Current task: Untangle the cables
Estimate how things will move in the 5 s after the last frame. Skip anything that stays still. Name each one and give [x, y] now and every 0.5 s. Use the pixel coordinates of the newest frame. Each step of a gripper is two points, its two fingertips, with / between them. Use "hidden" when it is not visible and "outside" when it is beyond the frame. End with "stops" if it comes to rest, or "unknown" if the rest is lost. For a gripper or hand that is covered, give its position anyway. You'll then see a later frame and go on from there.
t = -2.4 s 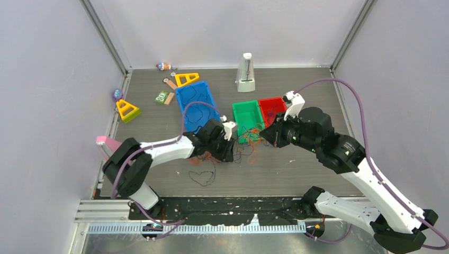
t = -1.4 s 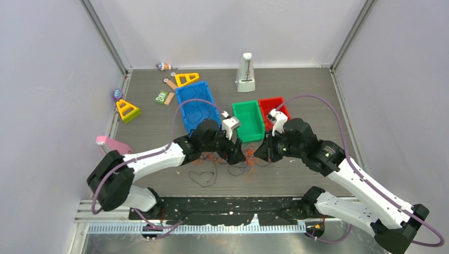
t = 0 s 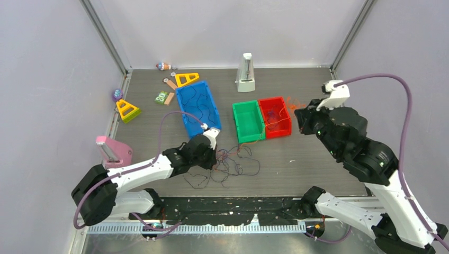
orange cable: [275, 121] [246, 119] [245, 126] [245, 131] [244, 133] [245, 132] [248, 129] [250, 128] [251, 127] stops
orange cable: [222, 161] [224, 161] [224, 160] [224, 159] [224, 159] [224, 159] [219, 157] [215, 156] [211, 156] stops
robot's left gripper: [216, 161]/[216, 161] [215, 158]/[216, 159] [213, 158]/[214, 159] [212, 159]/[212, 160] [212, 160]/[212, 160] [211, 160]/[212, 160] [207, 160]/[208, 161] [196, 147]/[196, 147] [179, 149]/[196, 152] [222, 138]/[237, 149] [253, 119]/[262, 128]
robot's right gripper: [295, 110]/[296, 110] [256, 110]/[256, 110] [239, 113]/[259, 110] [238, 136]/[253, 133] [231, 140]/[242, 139] [240, 138]/[241, 138] [260, 109]/[261, 109] [268, 119]/[269, 119] [272, 118]/[273, 118] [266, 102]/[267, 102] [260, 92]/[260, 92]

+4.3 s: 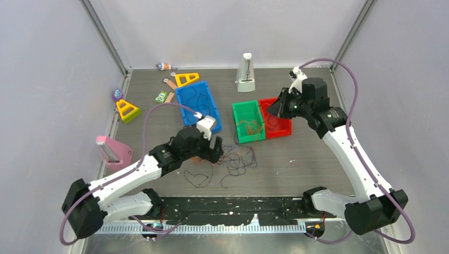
robot's left gripper: [207, 142]/[223, 151] [243, 124]/[256, 135] [263, 122]/[263, 122] [262, 114]/[263, 114] [268, 97]/[268, 98] [260, 106]/[261, 106] [255, 111]/[255, 111] [250, 110]/[251, 110] [249, 112]/[249, 112] [251, 107]/[252, 107] [252, 107]/[252, 107]
robot's right gripper: [268, 110]/[268, 110] [262, 95]/[262, 95] [260, 85]/[261, 85] [261, 73]/[262, 73] [259, 72]/[260, 72] [252, 89]/[253, 89] [253, 107]/[255, 107] [258, 121]/[273, 121] [259, 145]/[269, 146] [254, 158]/[259, 159] [260, 164]/[268, 164]

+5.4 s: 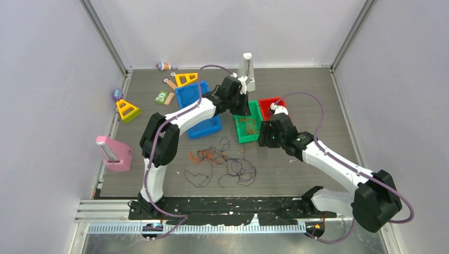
robot's left gripper: [250, 114]/[251, 114] [251, 121]/[252, 121] [248, 110]/[249, 110] [232, 101]/[232, 101] [241, 100]/[242, 100] [253, 106]/[253, 106] [254, 129]/[254, 129] [251, 127]/[251, 127] [244, 115]/[255, 119] [213, 117]/[228, 120] [190, 132]/[205, 134]
robot's right gripper: [258, 140]/[269, 140] [259, 128]/[270, 128] [264, 128]/[276, 128] [266, 129]/[277, 129] [266, 129]/[277, 129] [266, 130]/[276, 130] [268, 128]/[278, 129] [270, 127]/[279, 128] [268, 128]/[281, 129] [247, 122]/[260, 120] [229, 106]/[240, 103]

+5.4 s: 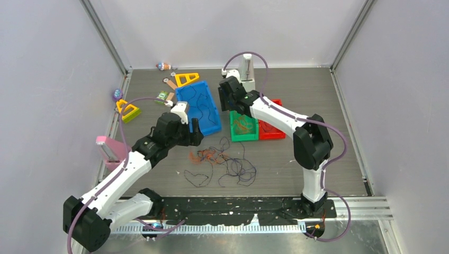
orange cable: [208, 156] [208, 156] [208, 156] [208, 156] [211, 156] [213, 156] [213, 156] [207, 156] [200, 160] stops
short black cable: [198, 178] [198, 178] [198, 178] [198, 178] [198, 178] [198, 178] [198, 178] [193, 177] [185, 176] stops
robot's left gripper: [188, 134]/[202, 135] [187, 135]/[201, 136] [187, 136]/[201, 137] [189, 144]/[204, 146] [192, 152]/[210, 156] [197, 157]/[211, 160] [201, 157]/[210, 159] [204, 157]/[205, 157] [188, 151]/[189, 151] [188, 151]/[188, 151] [192, 152]/[192, 152]
robot's right gripper: [225, 105]/[236, 102] [230, 111]/[234, 110] [243, 114]/[243, 114] [244, 125]/[258, 122] [246, 146]/[264, 140] [244, 167]/[256, 161] [246, 163]/[250, 161] [246, 158]/[248, 158] [243, 153]/[256, 151] [243, 157]/[251, 155] [253, 153]/[254, 153]

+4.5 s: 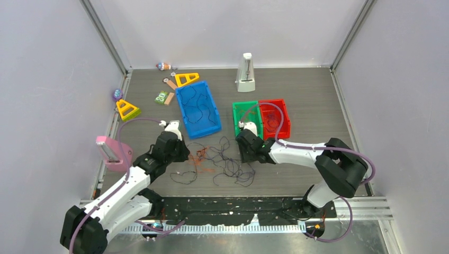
purple cable: [229, 161] [230, 161] [231, 156] [234, 148] [245, 130] [257, 111] [265, 95] [268, 106] [270, 112] [271, 117] [272, 121]
long dark cable: [236, 172] [237, 172] [237, 171] [238, 168] [243, 167] [249, 165] [252, 165] stops
robot's left gripper: [188, 151]/[188, 151] [192, 152]/[192, 152] [190, 150]/[198, 151] [188, 143]/[206, 149] [197, 125]/[214, 132] [235, 128]/[248, 140] [241, 130]/[254, 141] [228, 144]/[243, 155] [223, 149]/[236, 162] stops
robot's right gripper: [243, 157]/[251, 155] [253, 153]/[254, 153] [247, 131]/[248, 130] [252, 116]/[253, 116] [268, 90]/[269, 90] [271, 82]/[272, 82] [283, 75]/[284, 74] [279, 88]/[280, 88] [280, 96]/[280, 96] [288, 110]/[288, 110] [274, 100]/[274, 100]

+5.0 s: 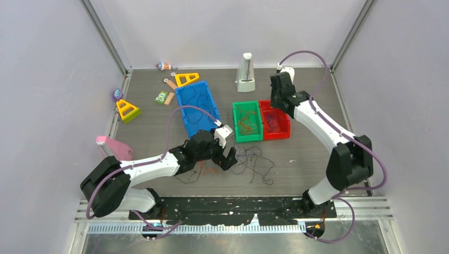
long dark cable: [253, 165] [253, 165] [253, 165] [253, 165] [252, 165] [252, 164] [249, 162] [249, 156] [249, 150] [268, 144] [302, 139]
robot's left gripper: [224, 146]/[237, 160] [224, 146]/[237, 160] [224, 146]/[237, 160] [223, 145]/[236, 159] [221, 145]/[234, 158] [216, 142]/[231, 155] [218, 144]/[232, 157] [216, 145]/[230, 159] [228, 144]/[238, 160] [240, 151]/[240, 152] [206, 143]/[207, 143]
robot's right gripper: [276, 102]/[277, 102] [268, 105]/[269, 105] [268, 118]/[269, 118] [264, 107]/[282, 109] [251, 157]/[268, 151] [249, 174]/[261, 167] [254, 163]/[255, 163] [258, 138]/[258, 137] [250, 138]/[250, 138] [260, 132]/[261, 132] [300, 120]/[301, 120]

